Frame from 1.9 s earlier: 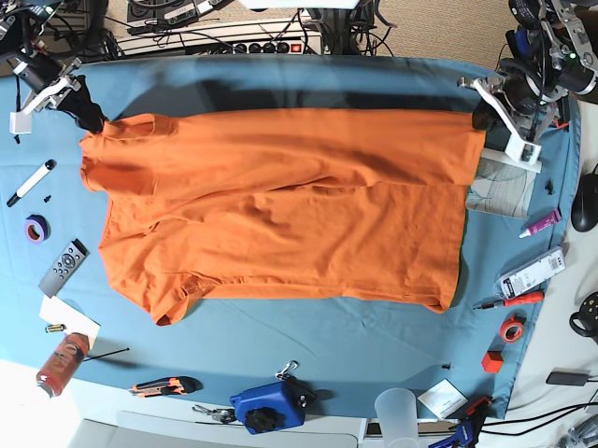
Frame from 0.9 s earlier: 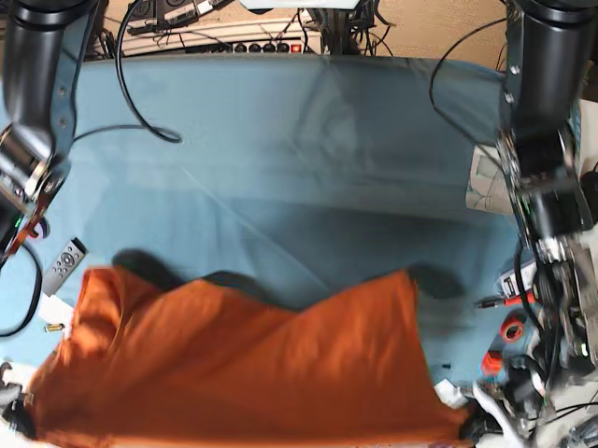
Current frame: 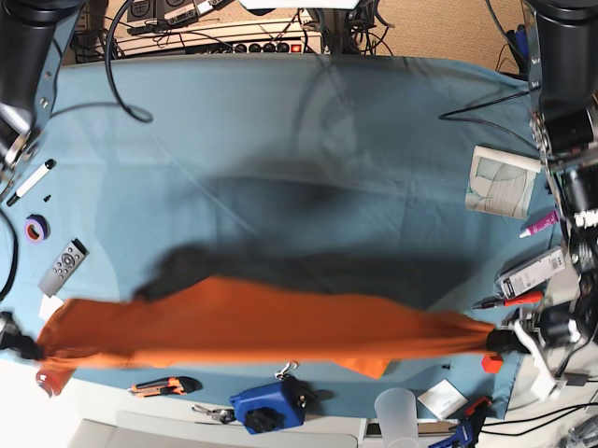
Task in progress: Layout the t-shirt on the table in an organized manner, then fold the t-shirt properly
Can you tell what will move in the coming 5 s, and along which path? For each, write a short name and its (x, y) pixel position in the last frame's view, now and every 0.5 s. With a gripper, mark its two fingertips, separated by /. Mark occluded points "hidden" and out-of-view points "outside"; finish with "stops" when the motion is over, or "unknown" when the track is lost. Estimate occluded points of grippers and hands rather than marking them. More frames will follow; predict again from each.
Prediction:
orange t-shirt: (257, 327) (274, 283) (283, 236) (287, 213) (288, 224) (287, 234) (285, 242) stops
robot's left gripper: (493, 355)/(492, 355) (505, 255)/(504, 255) (513, 171)/(512, 171) (519, 138)/(518, 138) (513, 161)/(511, 160) (496, 196)/(495, 196) (484, 227)/(482, 227) (480, 236)/(478, 235) (490, 255)/(476, 253) (491, 250)/(480, 248) (589, 187)/(579, 187)
robot's right gripper: (38, 357)/(37, 357) (60, 250)/(59, 250) (82, 149)/(81, 149) (105, 120)/(104, 120) (96, 146)/(95, 146) (109, 163)/(108, 163) (106, 209)/(105, 209) (107, 223)/(106, 223) (108, 228)/(99, 226) (92, 242)/(84, 239) (95, 171)/(84, 167)

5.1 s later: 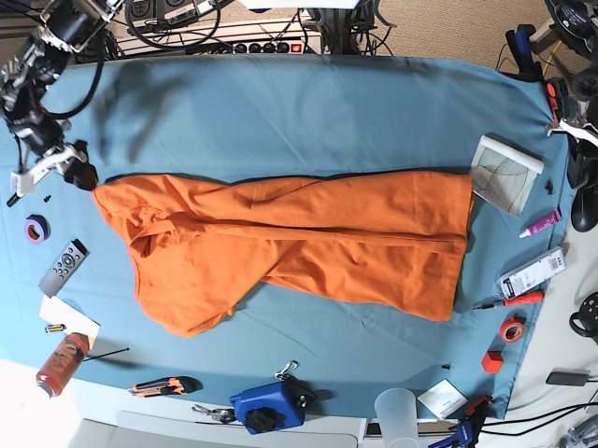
orange t-shirt: (285, 244) (289, 245) (289, 245) (288, 245) (286, 244) (281, 241) (276, 225) (273, 201) (270, 184) (269, 181) (268, 178)
robot's left gripper: (588, 189)/(578, 189) (573, 190)/(562, 191) (477, 183)/(451, 182) (461, 193)/(438, 196) (455, 195)/(454, 195) (452, 192)/(451, 193) (447, 175)/(446, 175) (468, 149)/(467, 149) (465, 126)/(464, 126) (473, 122)/(453, 122) (505, 159)/(483, 159)
robot's right gripper: (102, 181)/(90, 177) (136, 213)/(128, 207) (135, 211)/(127, 205) (130, 208)/(121, 202) (122, 204)/(121, 204) (89, 207)/(88, 207) (96, 175)/(96, 175) (82, 137)/(81, 136) (83, 104)/(82, 104) (85, 107)/(79, 104) (31, 151)/(25, 148)

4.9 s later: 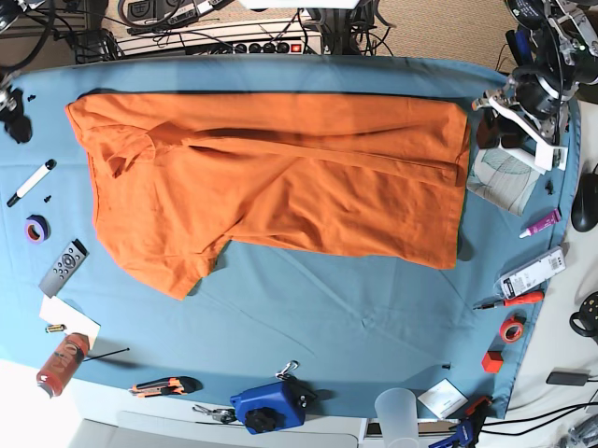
robot's left gripper: (507, 150)/(485, 150) (500, 192)/(478, 190) (501, 194)/(479, 193) (500, 195)/(477, 193) (499, 195)/(477, 193) (499, 195)/(477, 193) (499, 195)/(477, 193) (498, 200)/(476, 198) (456, 228)/(432, 219) (459, 285)/(436, 275) (450, 261)/(429, 252)
robot's right gripper: (34, 134)/(30, 131) (62, 248)/(52, 248) (120, 238)/(110, 238) (99, 221)/(98, 221) (100, 183)/(98, 183) (99, 202)/(86, 205) (107, 253)/(94, 256) (147, 246)/(133, 248) (143, 241)/(130, 243) (142, 238)/(128, 240) (137, 235)/(129, 236)

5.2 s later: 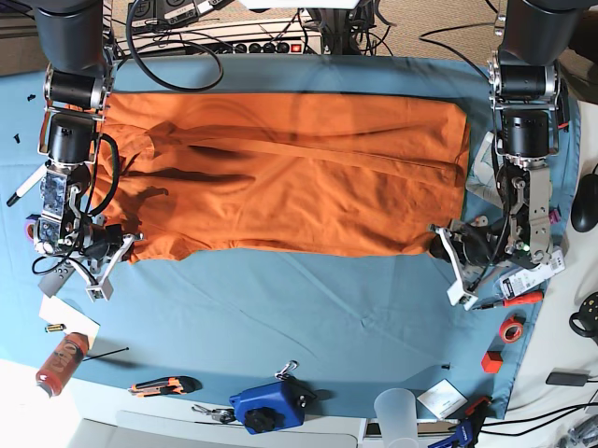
orange t-shirt: (271, 174) (271, 176) (271, 176) (270, 167) (269, 156) (269, 150) (268, 148) (267, 145) stops
robot's left gripper: (441, 257)/(432, 253) (441, 268)/(439, 268) (449, 271)/(447, 271) (457, 247)/(455, 246) (454, 211)/(451, 210) (458, 210)/(455, 209) (460, 193)/(457, 192) (459, 183)/(457, 182) (457, 172)/(455, 171) (461, 163)/(440, 157) (467, 174)/(444, 168)
robot's right gripper: (131, 236)/(130, 236) (120, 253)/(119, 253) (113, 256)/(112, 256) (115, 236)/(114, 236) (88, 189)/(87, 189) (87, 184)/(86, 184) (85, 182)/(84, 182) (62, 180)/(61, 180) (76, 148)/(75, 147) (75, 151)/(66, 149) (69, 154)/(61, 151)

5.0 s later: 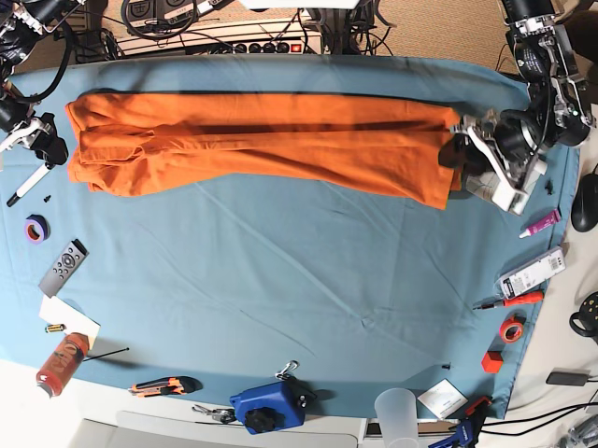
orange t-shirt: (265, 141) (265, 141) (265, 141) (281, 146) (297, 152) (313, 157) (283, 152) (277, 151) stops
white booklet with line pattern: (506, 174) (506, 174) (505, 174) (515, 175) (524, 176) (534, 177) stops
robot's left gripper: (467, 174)/(444, 168) (457, 179)/(433, 176) (445, 155)/(423, 156) (431, 152)/(429, 152) (508, 215)/(505, 215) (467, 199)/(465, 198) (374, 181)/(371, 179) (304, 162)/(301, 160) (302, 184)/(278, 163) (340, 168)/(324, 157) (291, 149)/(278, 138)
robot's right gripper: (69, 154)/(61, 151) (69, 162)/(61, 160) (68, 163)/(60, 161) (68, 163)/(60, 161) (64, 170)/(55, 168) (63, 176)/(54, 173) (63, 176)/(54, 173) (63, 176)/(54, 173) (63, 176)/(54, 173) (63, 181)/(55, 179) (63, 183)/(55, 180)

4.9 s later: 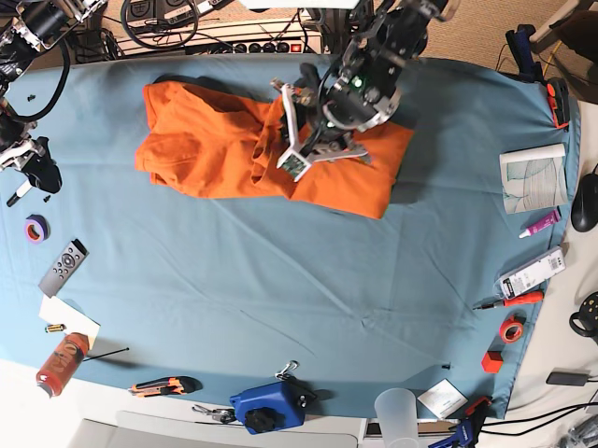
orange t-shirt: (273, 150) (273, 150) (273, 150) (251, 153) (214, 158) (197, 163) (194, 166) (200, 167) (220, 165) stops
robot's left gripper: (298, 150)/(285, 139) (285, 173)/(270, 160) (289, 158)/(273, 146) (288, 158)/(273, 146) (289, 159)/(274, 147) (301, 161)/(285, 150) (408, 185)/(390, 181) (414, 184)/(397, 180) (414, 184)/(397, 180) (414, 187)/(397, 183) (303, 179)/(290, 168)
robot's right gripper: (63, 182)/(55, 180) (79, 176)/(64, 173) (159, 148)/(143, 148) (198, 132)/(181, 135) (168, 151)/(166, 151) (83, 191)/(81, 191) (106, 201)/(104, 202) (204, 184)/(201, 186) (255, 149)/(240, 166) (289, 164)/(275, 188) (135, 242)/(126, 245)

